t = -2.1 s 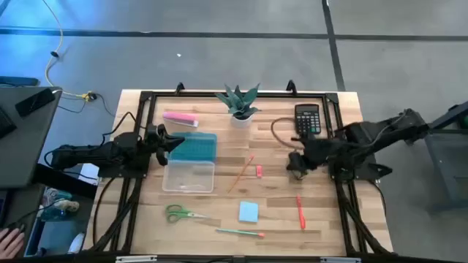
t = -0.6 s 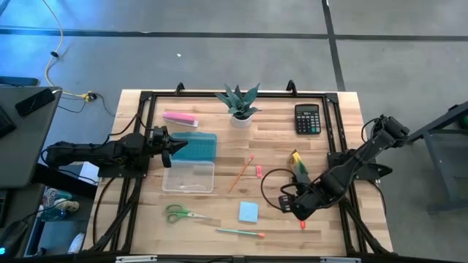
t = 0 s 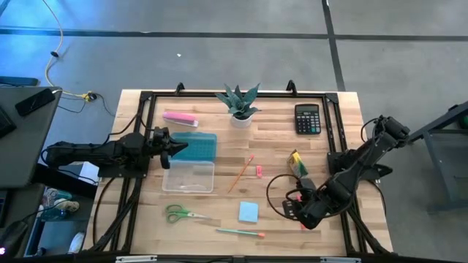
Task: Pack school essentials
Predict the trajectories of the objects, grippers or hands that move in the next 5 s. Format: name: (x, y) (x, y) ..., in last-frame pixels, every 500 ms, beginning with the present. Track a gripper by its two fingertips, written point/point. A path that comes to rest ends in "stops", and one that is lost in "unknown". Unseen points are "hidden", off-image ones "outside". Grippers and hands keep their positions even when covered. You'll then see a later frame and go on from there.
green-handled scissors: (184, 214) (184, 214) (184, 214) (184, 214) (184, 214) (184, 214) (184, 214) (184, 214) (184, 214) (185, 213) (184, 201)
robot's left gripper: (188, 145)/(188, 145) (188, 145)/(188, 146) (185, 142)/(184, 145) (177, 150)/(177, 157) (171, 183)/(170, 188) (167, 196)/(167, 202) (173, 208)/(173, 216) (175, 210)/(175, 218) (175, 209)/(175, 217) (175, 213)/(175, 216) (181, 207)/(181, 210)
robot's right gripper: (292, 211)/(298, 210) (280, 169)/(285, 166) (297, 141)/(303, 139) (305, 136)/(310, 133) stops

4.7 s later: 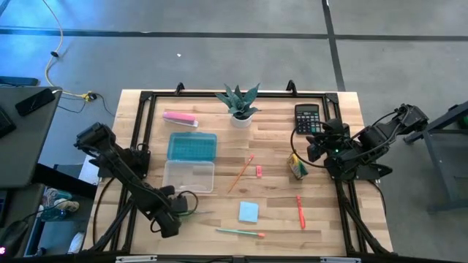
green-handled scissors: (186, 213) (183, 193) (188, 175) stops
orange-red pen: (301, 213) (301, 213) (301, 213) (301, 213) (301, 213) (301, 213) (301, 213) (301, 213) (301, 213) (301, 212) (291, 211)
robot's left gripper: (177, 214)/(177, 217) (180, 192)/(181, 195) (177, 178)/(178, 181) (175, 178)/(176, 181) (178, 176)/(182, 182) (187, 169)/(190, 174) (193, 158)/(196, 164) (198, 154)/(200, 160) stops
robot's right gripper: (307, 137)/(312, 134) (307, 138)/(312, 135) (307, 138)/(312, 135) (307, 138)/(312, 135) (306, 140)/(312, 137) (298, 167)/(304, 164) (297, 198)/(303, 196) (300, 217)/(306, 215) (300, 221)/(307, 220) (299, 224)/(306, 223) (301, 224)/(302, 224)

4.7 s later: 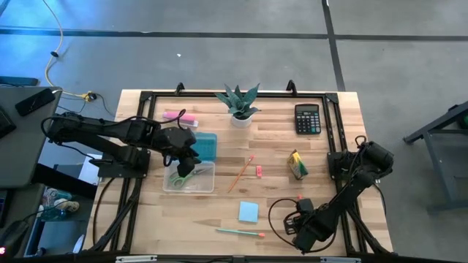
orange-red pen: (301, 212) (284, 210) (267, 208) (248, 189) (228, 159) (212, 139) (204, 150) (196, 160) (190, 170) (192, 178) (194, 179)
robot's left gripper: (198, 155)/(200, 161) (198, 155)/(200, 161) (193, 161)/(194, 167) (178, 149)/(178, 156) (167, 147)/(167, 153) (164, 148)/(166, 154) (164, 144)/(166, 150) stops
robot's right gripper: (299, 224)/(305, 223) (300, 224)/(301, 224) (276, 223)/(277, 223) (238, 197)/(239, 197) (219, 165)/(220, 164) (214, 148)/(214, 147) (197, 160)/(198, 159) (194, 175)/(195, 174) (200, 177)/(200, 175) (202, 184)/(202, 183) (202, 186)/(203, 180)

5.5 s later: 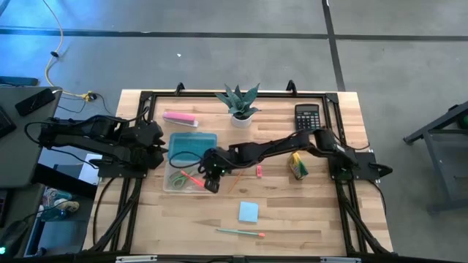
teal pencil with pink eraser cap: (241, 232) (241, 232) (241, 232) (241, 232) (241, 232) (241, 232) (241, 232) (241, 229) (242, 226) (240, 227) (228, 226)
robot's right gripper: (203, 177)/(205, 171) (220, 172)/(222, 166) (240, 175)/(242, 169) (248, 198)/(250, 191) (257, 226)/(258, 219) (257, 234)/(258, 227) (258, 237)/(259, 230) (260, 237)/(261, 231) (260, 232)/(261, 232) (260, 234)/(260, 234) (243, 236)/(244, 236)

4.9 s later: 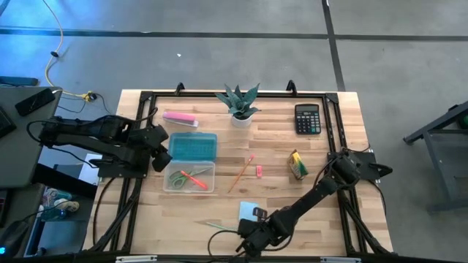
teal pencil with pink eraser cap: (230, 229) (219, 214) (209, 198) (201, 181) (195, 166) (193, 162) (192, 163) (192, 163) (192, 164) (191, 165) (190, 166)
robot's left gripper: (167, 151)/(172, 158) (167, 151)/(172, 158) (167, 151)/(172, 158) (169, 149)/(173, 156) (175, 147)/(177, 155) (175, 154)/(176, 162) (178, 159)/(179, 167) (178, 166)/(178, 170) (177, 169)/(178, 170) stops
robot's right gripper: (246, 238)/(247, 237) (232, 226)/(232, 226) (227, 206)/(227, 205) (222, 182)/(222, 182) (214, 170)/(214, 170) (212, 168)/(212, 167) (213, 173)/(213, 172) (213, 174)/(213, 173) (213, 173)/(213, 172) (215, 172)/(216, 167) (226, 158)/(228, 152)

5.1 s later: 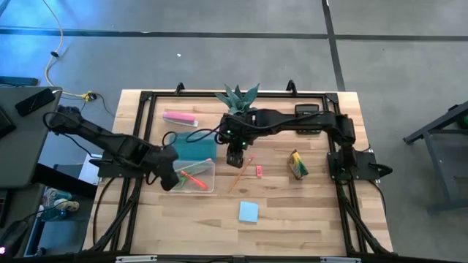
teal pencil with pink eraser cap: (189, 167) (189, 171) (191, 175) (190, 178) stops
robot's left gripper: (175, 173)/(176, 174) (177, 181)/(177, 181) (177, 183)/(178, 183) (176, 181)/(179, 184) (175, 182)/(178, 187) (174, 180)/(177, 184) (182, 169)/(184, 174) (182, 153)/(184, 158) (176, 140)/(178, 145) stops
robot's right gripper: (228, 156)/(229, 150) (228, 153)/(229, 147) (228, 153)/(229, 146) (230, 152)/(232, 146) (232, 151)/(234, 145) (232, 151)/(234, 145) (245, 150)/(247, 144) (253, 160)/(255, 154) (251, 163)/(256, 159) (253, 171)/(259, 168) (255, 172)/(261, 170)

